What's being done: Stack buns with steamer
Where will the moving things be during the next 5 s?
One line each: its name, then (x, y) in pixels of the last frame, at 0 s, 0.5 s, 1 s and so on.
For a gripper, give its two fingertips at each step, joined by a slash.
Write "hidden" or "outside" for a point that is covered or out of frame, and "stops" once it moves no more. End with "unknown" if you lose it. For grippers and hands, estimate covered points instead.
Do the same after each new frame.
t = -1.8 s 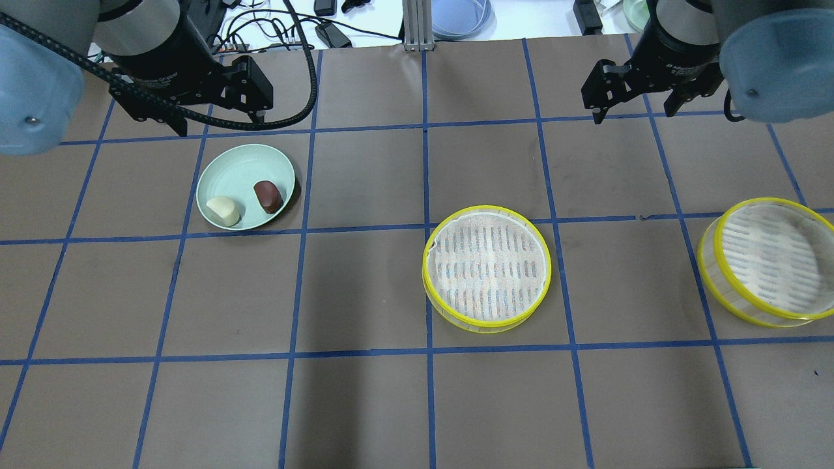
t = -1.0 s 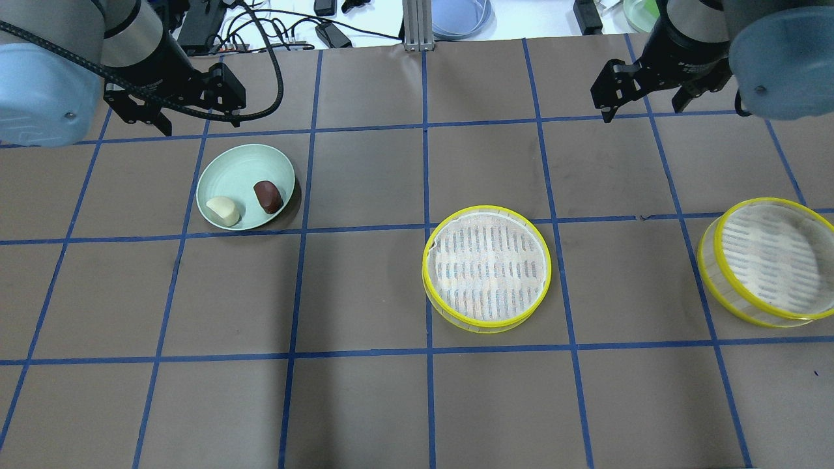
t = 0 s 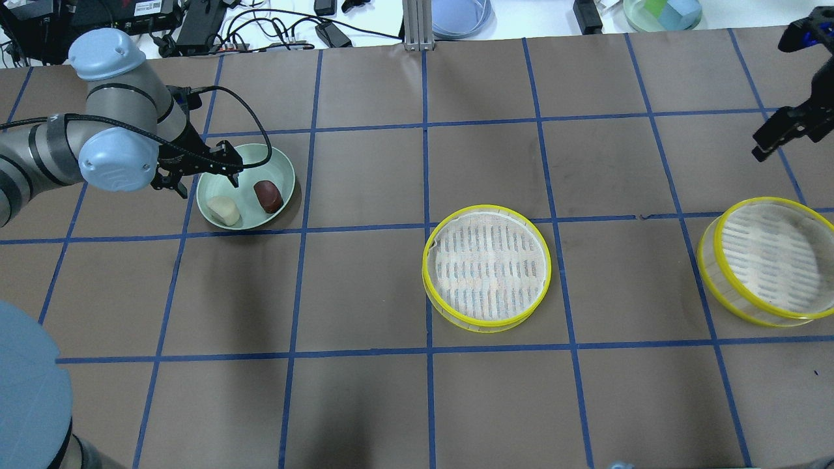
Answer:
white bun: (224, 210) (225, 210) (226, 210) (228, 206) (270, 186) (355, 181) (454, 203) (474, 240) (472, 266) hidden hidden
yellow-rimmed steamer tray: (769, 262) (769, 262) (769, 262) (771, 255) (766, 235) (747, 217) (716, 208) (702, 207) (683, 212) (649, 220) (625, 222)
robot's left gripper: (188, 195)/(235, 185) (198, 202)/(242, 192) (207, 209)/(243, 200) (224, 205)/(230, 204) (253, 177)/(259, 175) (364, 169)/(369, 167) (456, 199)/(462, 196) (466, 247)/(472, 245) (462, 259)/(468, 256) (449, 253)/(487, 234) (423, 227)/(470, 206)
robot's right gripper: (759, 157)/(810, 140) (795, 205)/(825, 178) (790, 228)/(811, 204) (802, 218)/(806, 215) (815, 201)/(818, 199) (790, 181)/(794, 179) (762, 177)/(767, 175) (756, 178)/(761, 176) (731, 182)/(736, 180) (699, 193)/(704, 191) (685, 199)/(690, 197)

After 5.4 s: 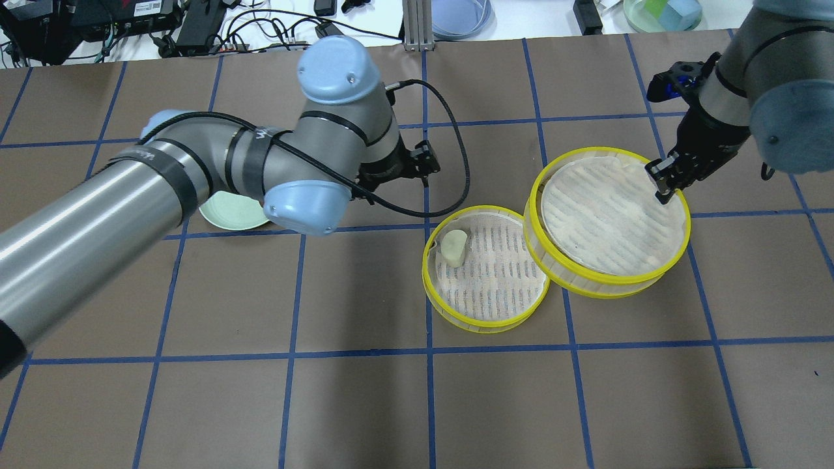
brown bun: hidden (267, 195) (267, 195) (267, 195) (267, 195) (267, 195) (264, 194) (273, 187) (291, 180) (383, 195) (460, 213)
yellow-rimmed steamer tray: (607, 223) (538, 231) (504, 245) (492, 252) stops
robot's left gripper: (375, 200)/(423, 183) (252, 177)/(300, 167) (216, 198)/(261, 189) (227, 187)/(269, 173) (241, 194)/(280, 179) (250, 199)/(281, 187) (261, 195)/(272, 191) (259, 180)/(263, 178) (290, 173)/(294, 171) (385, 188)/(390, 186) (456, 209)/(461, 206)
robot's right gripper: (660, 199)/(665, 198) (590, 211)/(595, 210) (557, 227)/(562, 226) (546, 234)/(551, 233) (547, 237)/(552, 236) (548, 239)/(553, 238) (534, 239)/(568, 231) (530, 184)/(584, 173) (553, 103)/(620, 93) (574, 70)/(645, 69) (578, 68)/(651, 70)

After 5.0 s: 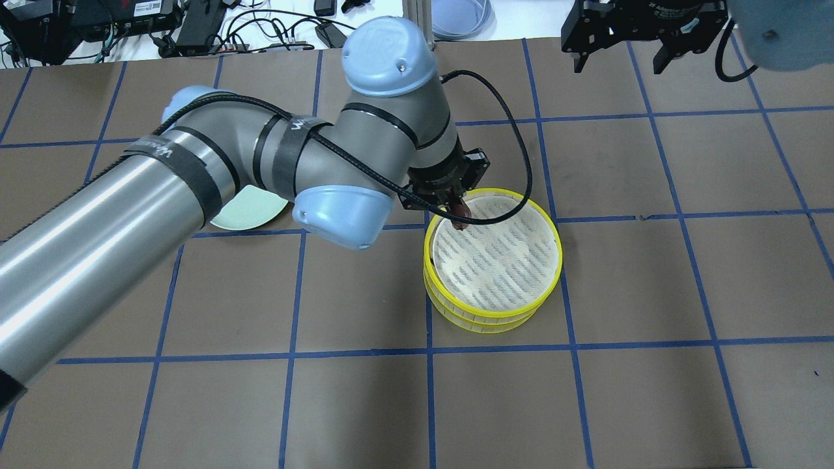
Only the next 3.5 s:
brown bun: (457, 212) (473, 221) (450, 234) stops
robot's left gripper: (451, 206)/(457, 203) (455, 225)/(483, 211) (429, 216)/(476, 193) (362, 170)/(414, 149) (237, 128)/(298, 111) (195, 132)/(262, 117) (194, 134)/(261, 119) (196, 139)/(263, 124)

